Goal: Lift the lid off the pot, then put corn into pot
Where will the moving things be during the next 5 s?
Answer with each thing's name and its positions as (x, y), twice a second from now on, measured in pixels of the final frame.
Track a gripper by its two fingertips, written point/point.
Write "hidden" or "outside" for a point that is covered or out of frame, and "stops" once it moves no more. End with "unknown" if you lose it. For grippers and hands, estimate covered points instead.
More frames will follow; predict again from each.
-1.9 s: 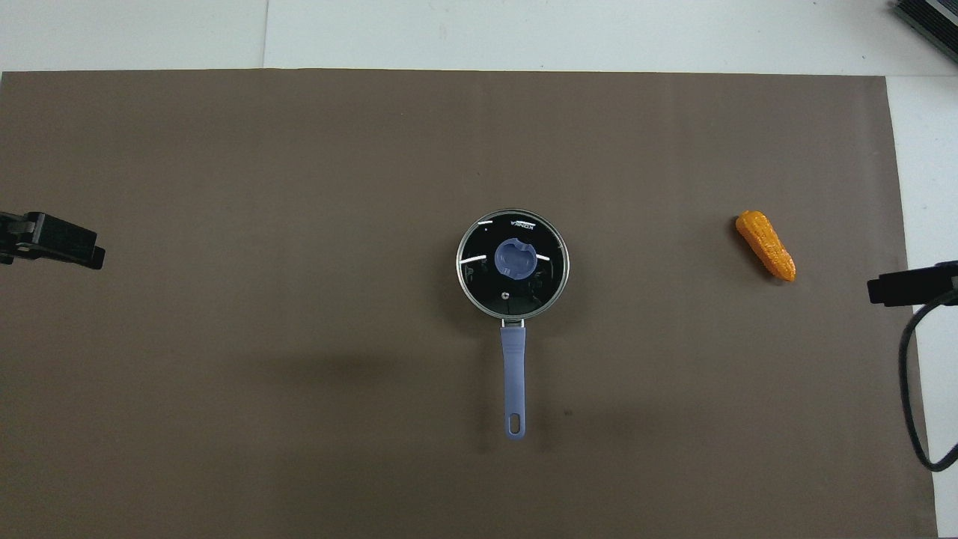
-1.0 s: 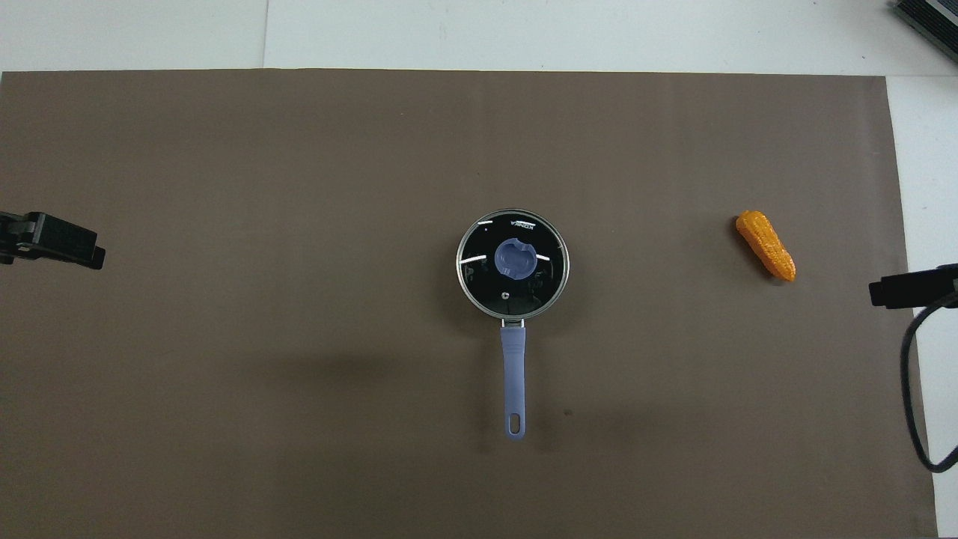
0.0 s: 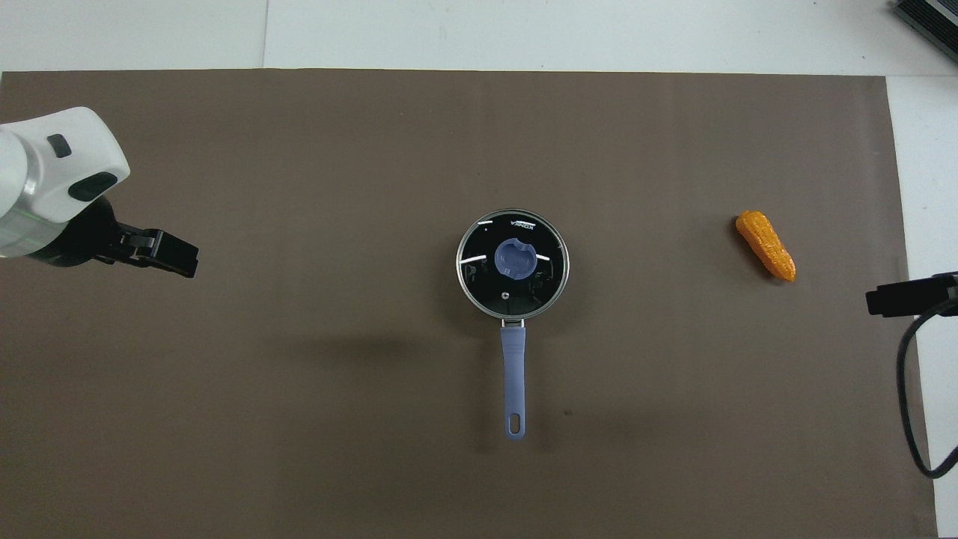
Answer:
glass lid with blue knob: (512, 265) (512, 265) (512, 265) (512, 265) (512, 265) hidden (512, 265) (512, 265) (511, 263) (502, 249) (463, 223)
orange corn cob: (765, 246) (765, 246) (765, 246) (765, 246) (765, 246) (764, 246) (762, 246) (760, 246) (764, 245) (784, 243) (782, 243)
robot's left gripper: (184, 267)/(108, 255) (271, 268)/(202, 253) (373, 272)/(313, 255) (440, 275)/(381, 260) (511, 291)/(451, 281) (543, 277)/(484, 271) (540, 269)/(482, 264) (541, 262)/(483, 257) (534, 263)/(495, 259) (537, 252)/(498, 250) (490, 212)/(450, 212)
robot's right gripper: outside/(878, 302) (875, 278)/(804, 293) (809, 241)/(754, 264) (795, 218)/(758, 255) (784, 228)/(751, 263) (769, 239)/(753, 255) (767, 240)/(752, 253) (767, 239)/(752, 252) (768, 239)/(752, 252) (794, 231)/(777, 244) (802, 239)/(781, 251)

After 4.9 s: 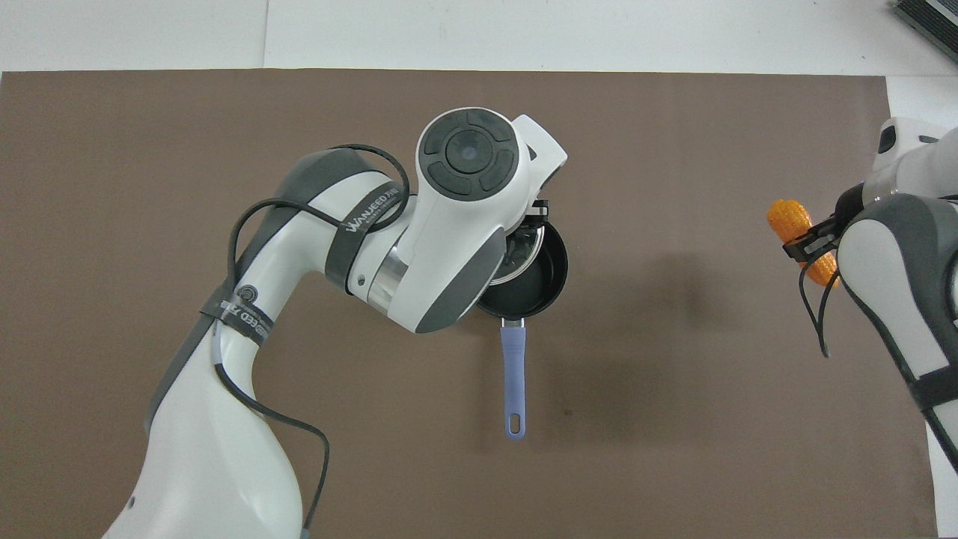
glass lid with blue knob: (488, 229) (379, 204) (311, 220) (253, 261) (210, 302) (193, 316) stops
orange corn cob: (804, 243) (712, 244) (601, 247) (525, 256) hidden hidden (497, 271) stops
robot's left gripper: (511, 220)/(470, 221) (401, 200)/(362, 198) (321, 209)/(287, 203) (270, 265)/(240, 254) (211, 309)/(183, 298) (194, 322)/(167, 311) (193, 319)/(150, 301) (181, 272)/(133, 258) (194, 229)/(132, 221) (167, 222)/(96, 216) (117, 239)/(38, 236)
robot's right gripper: (810, 237)/(790, 249) (724, 245)/(700, 253) (618, 249)/(593, 252) (538, 248)/(514, 250) (523, 260)/(500, 263) (525, 266)/(503, 268) (535, 260)/(491, 265) (595, 228)/(536, 233) (720, 224)/(649, 228) (853, 238)/(772, 239) outside/(865, 244)

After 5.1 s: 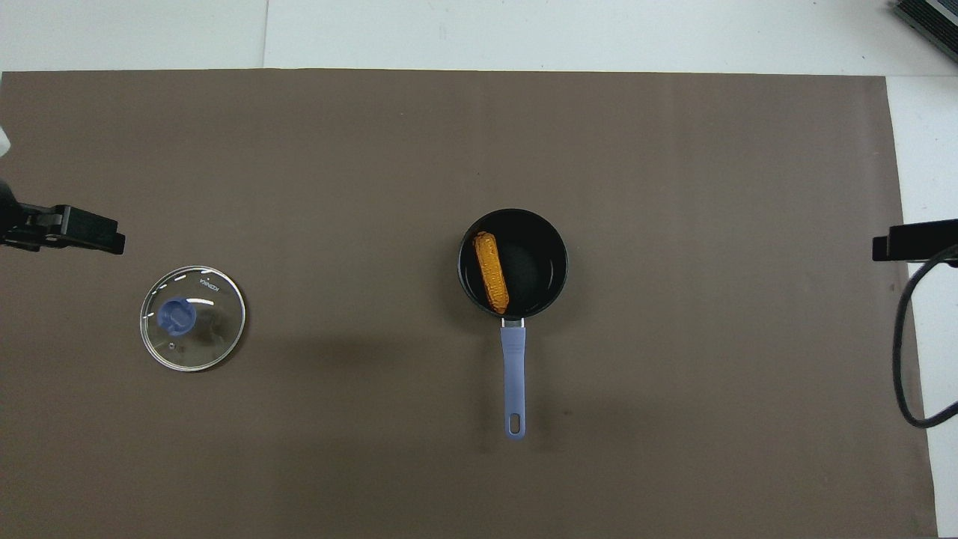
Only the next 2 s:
robot's right gripper: outside/(880, 248) outside/(871, 271) outside/(870, 274) stops

